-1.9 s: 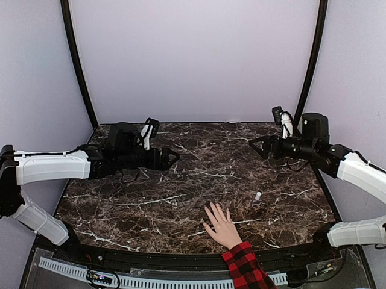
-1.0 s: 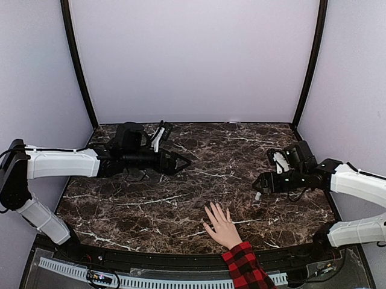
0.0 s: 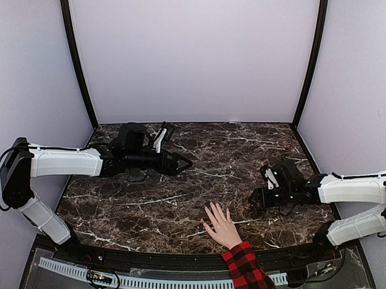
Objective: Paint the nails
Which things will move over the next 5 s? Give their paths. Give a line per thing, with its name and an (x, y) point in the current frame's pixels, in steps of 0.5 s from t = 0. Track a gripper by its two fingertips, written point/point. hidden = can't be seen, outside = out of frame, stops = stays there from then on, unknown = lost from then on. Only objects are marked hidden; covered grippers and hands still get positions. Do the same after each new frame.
nail polish bottle with white cap: hidden hidden hidden hidden (251, 202) hidden (247, 202) (248, 200) (240, 191) (209, 189) (176, 198)
robot's left gripper: (177, 158)/(191, 164) (176, 158)/(191, 163) (177, 158)/(191, 163) (177, 158)/(192, 164) (178, 159)/(192, 164) (178, 158)/(192, 163) (178, 158)/(192, 163) (176, 158)/(189, 165) (175, 155)/(188, 162) (153, 138)/(166, 141) (133, 138)/(148, 136)
robot's right gripper: (249, 199)/(264, 198) (241, 201)/(255, 198) (234, 193)/(249, 188) (247, 196)/(262, 195) (245, 204)/(257, 202) (243, 201)/(249, 199) (239, 201)/(249, 196) (243, 203)/(251, 200) (243, 202)/(247, 200) (203, 182)/(207, 179) (172, 203)/(175, 199)

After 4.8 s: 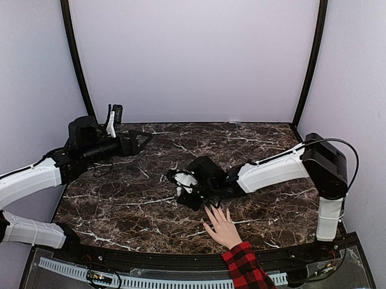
nail polish bottle with white cap: (180, 196) (170, 201) (169, 201) (168, 201) (170, 200) (179, 190) (190, 185) (194, 191) (191, 193) (191, 192) (193, 185)
robot's left gripper: (137, 137)/(151, 136) (132, 141)/(148, 139) (133, 146)/(148, 144) (133, 146)/(148, 144) (134, 148)/(149, 147) (139, 147)/(151, 151) (158, 157)/(159, 172) (178, 174)/(177, 188) (188, 182)/(186, 193) (190, 184)/(189, 192) (191, 184)/(190, 188)
robot's right gripper: (179, 201)/(182, 196) (170, 206)/(172, 201) (168, 209)/(173, 200) (169, 208)/(172, 201) (169, 207)/(171, 202) (178, 189)/(180, 184) (193, 192)/(194, 187) (196, 201)/(197, 195) (193, 202)/(193, 196) (192, 202)/(193, 196) (191, 203)/(193, 190)

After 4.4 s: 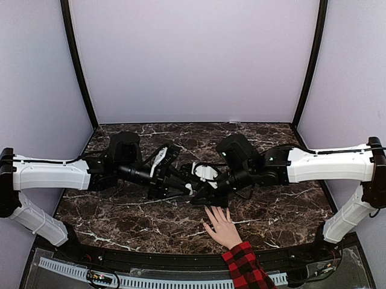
nail polish bottle with white cap: (191, 193) (193, 186) (194, 179) (194, 175) (194, 175) (195, 184) (193, 191) (193, 192) (195, 188) (200, 176) (203, 159)
robot's left gripper: (190, 184)/(189, 192) (191, 184)/(190, 188) (191, 167)/(191, 171) (192, 164)/(191, 167) (192, 163)/(191, 167) (188, 164)/(186, 179) (188, 171)/(183, 185) (192, 183)/(189, 189) (194, 178)/(193, 183) (199, 165)/(199, 168) (201, 148)/(203, 150)
robot's right gripper: (192, 202)/(193, 196) (191, 203)/(193, 190) (197, 196)/(199, 182) (194, 189)/(195, 178) (194, 184)/(195, 179) (198, 194)/(198, 189) (197, 201)/(196, 195) (196, 202)/(194, 196) (198, 197)/(197, 191) (201, 183)/(202, 177) (203, 165)/(207, 160)

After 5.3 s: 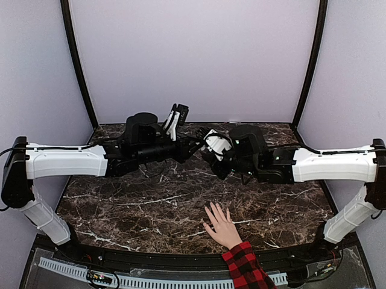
nail polish bottle with white cap: (204, 151) (199, 148) (195, 153) (191, 161) (189, 166) (188, 169) (189, 167) (191, 159) (195, 148) stops
robot's left gripper: (200, 141)/(203, 142) (193, 140)/(199, 142) (179, 136)/(184, 148) (181, 146)/(178, 160) (190, 162)/(186, 172) (190, 161)/(186, 171) (190, 163)/(188, 168) (193, 149)/(193, 152) (193, 135)/(195, 137) (193, 134)/(197, 135) (172, 119)/(181, 127)
robot's right gripper: (203, 157)/(207, 152) (200, 155)/(204, 151) (197, 159)/(200, 154) (191, 173)/(191, 167) (190, 178)/(188, 172) (189, 181)/(187, 175) (189, 183)/(187, 177) (191, 167)/(192, 162) (193, 153)/(197, 149) (196, 151)/(200, 147) (199, 152)/(203, 147)

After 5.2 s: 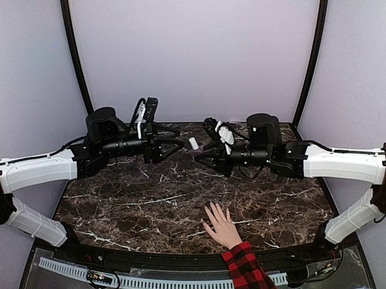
nail polish bottle with white cap: (196, 149) (191, 162) (191, 165) (191, 167) (193, 159) (195, 147) (197, 145) (194, 150) (190, 162) stops
robot's left gripper: (179, 132)/(183, 143) (183, 147)/(180, 160) (193, 160)/(188, 170) (192, 161)/(189, 166) (194, 148)/(194, 152) (193, 135)/(195, 137) (193, 132)/(197, 134) (176, 121)/(182, 130) (183, 142)/(179, 156) (189, 155)/(186, 164) (190, 155)/(188, 159)
robot's right gripper: (196, 158)/(198, 153) (192, 174)/(191, 168) (191, 180)/(190, 175) (192, 182)/(190, 176) (193, 168)/(193, 162) (194, 154)/(198, 149) (196, 151)/(200, 147) (195, 150)/(198, 146) (192, 174)/(191, 168) (191, 179)/(189, 174) (190, 176)/(189, 170)

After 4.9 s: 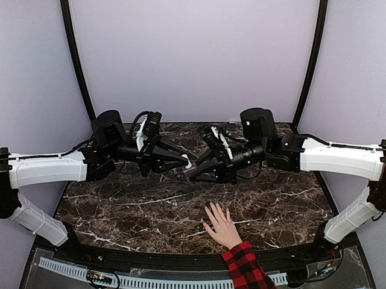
nail polish bottle with white cap: (189, 166) (194, 149) (197, 145) (198, 145) (197, 149) (192, 161) (190, 168) (189, 170) (192, 161) (198, 140) (200, 135)
robot's left gripper: (189, 156)/(188, 161) (191, 136)/(192, 139) (193, 134)/(196, 135) (192, 135)/(196, 136) (176, 118)/(183, 127) (177, 138)/(173, 155) (189, 153)/(183, 169) (190, 160)/(187, 166) (192, 151)/(191, 155) (199, 128)/(200, 130) (199, 124)/(201, 126)
robot's right gripper: (190, 178)/(189, 172) (193, 155)/(195, 150) (198, 151)/(201, 147) (198, 152)/(202, 148) (199, 155)/(202, 150) (193, 175)/(192, 169) (191, 181)/(189, 175) (192, 182)/(189, 177) (192, 172)/(191, 166) (197, 148)/(200, 143) (198, 144)/(202, 139)

